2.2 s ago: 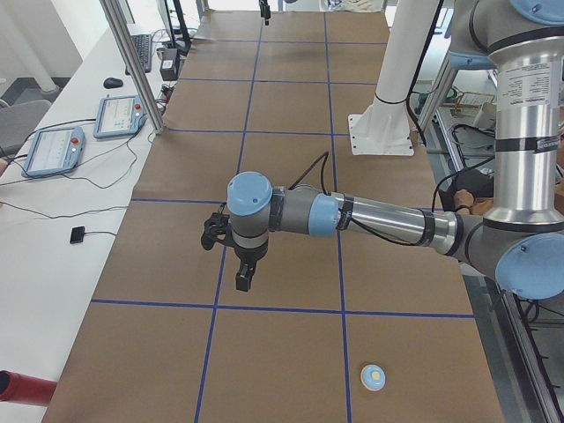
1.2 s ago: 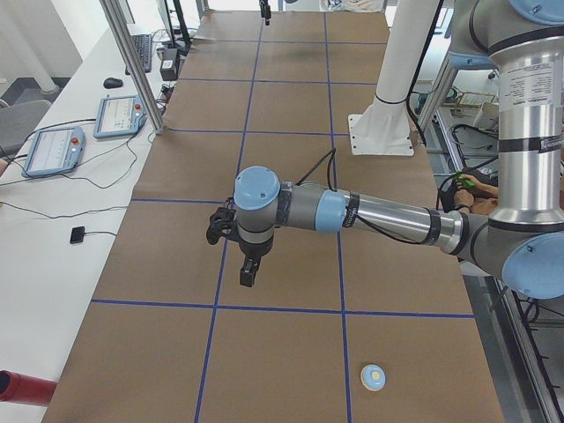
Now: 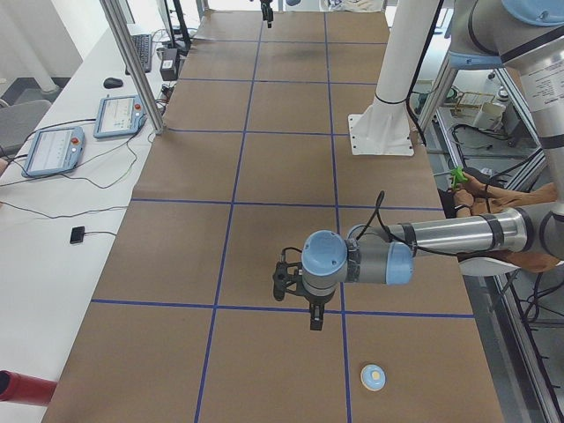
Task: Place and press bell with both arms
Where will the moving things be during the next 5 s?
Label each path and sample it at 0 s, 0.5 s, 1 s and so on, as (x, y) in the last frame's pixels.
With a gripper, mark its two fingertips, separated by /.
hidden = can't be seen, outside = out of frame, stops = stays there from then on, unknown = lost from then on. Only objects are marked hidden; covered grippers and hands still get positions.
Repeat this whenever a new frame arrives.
small blue bell: (373, 377) (373, 377) (373, 377) (373, 377) (373, 377) (373, 377) (373, 377) (373, 377) (373, 377) (372, 376) (322, 311)
robot's left gripper: (338, 337)/(339, 304) (365, 366)/(365, 332) (377, 383)/(374, 349) (372, 387)/(373, 353) (371, 390)/(374, 357) (367, 393)/(371, 360) (368, 393)/(371, 360) (370, 394)/(373, 361) (372, 394)/(374, 362) (363, 383)/(365, 360) (321, 326)/(324, 306)

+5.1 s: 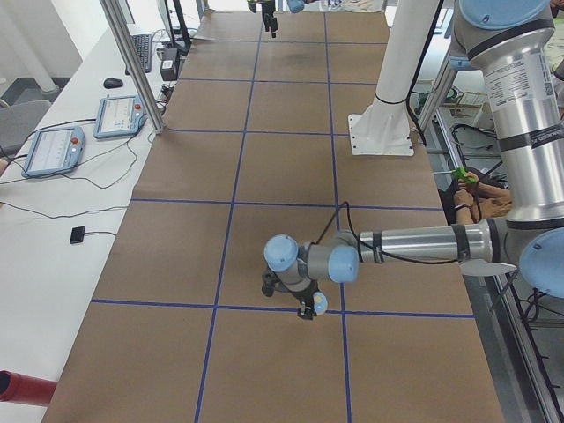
small blue bell: (316, 303) (287, 236) (270, 172) (272, 130) stops
robot's left gripper: (314, 316)/(317, 296) (271, 236)/(274, 219) (270, 166)/(270, 153) (270, 136)/(269, 126) (272, 135)/(271, 126) (274, 136)/(274, 127) (275, 137)/(275, 127) (275, 136)/(275, 127) (276, 136)/(276, 126) (276, 136)/(276, 124) (267, 129)/(267, 117)

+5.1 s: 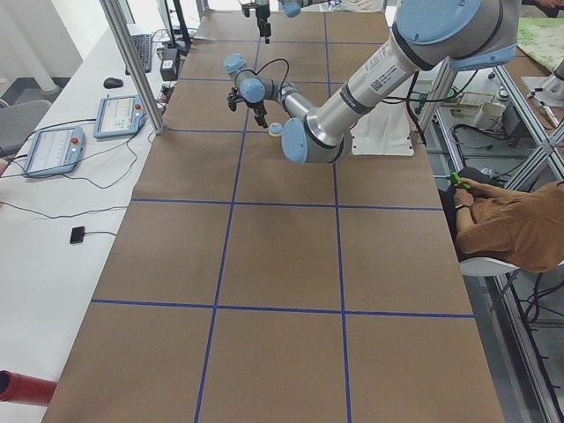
robot's left gripper: (266, 129)/(265, 116) (256, 145)/(256, 131) (254, 170)/(256, 155) (251, 174)/(253, 157) (251, 174)/(254, 157) (251, 174)/(254, 157) (251, 173)/(253, 156) (251, 177)/(253, 159) (244, 202)/(249, 182) (233, 253)/(244, 229) (224, 297)/(238, 268)
robot's right gripper: (267, 45)/(263, 38) (259, 71)/(257, 63) (265, 99)/(266, 95) (269, 114)/(269, 114) (275, 120)/(275, 120) (277, 126)/(277, 126) (275, 125)/(275, 125) (266, 98)/(266, 98) (259, 59)/(259, 59) (259, 33)/(260, 29) (261, 19)/(260, 12)

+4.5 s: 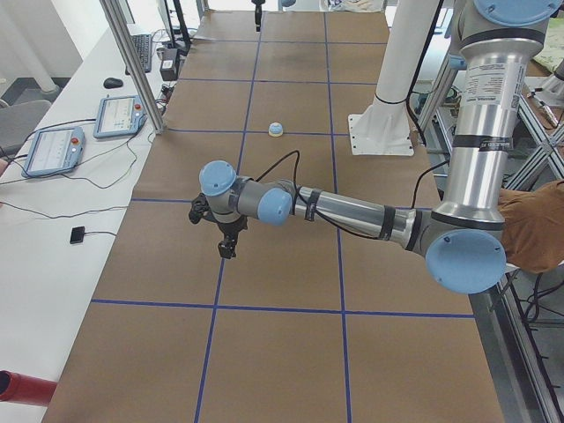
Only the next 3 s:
robot's left gripper: (233, 255)/(244, 230) (224, 297)/(238, 269) (226, 304)/(239, 275) (227, 304)/(239, 274) (229, 302)/(238, 272) (230, 304)/(239, 274) (226, 299)/(237, 269)
robot's right gripper: (259, 33)/(260, 29) (261, 19)/(260, 12) (262, 16)/(260, 9) (258, 13)/(257, 7) (260, 10)/(259, 3) (268, 8)/(266, 1) (272, 6)/outside

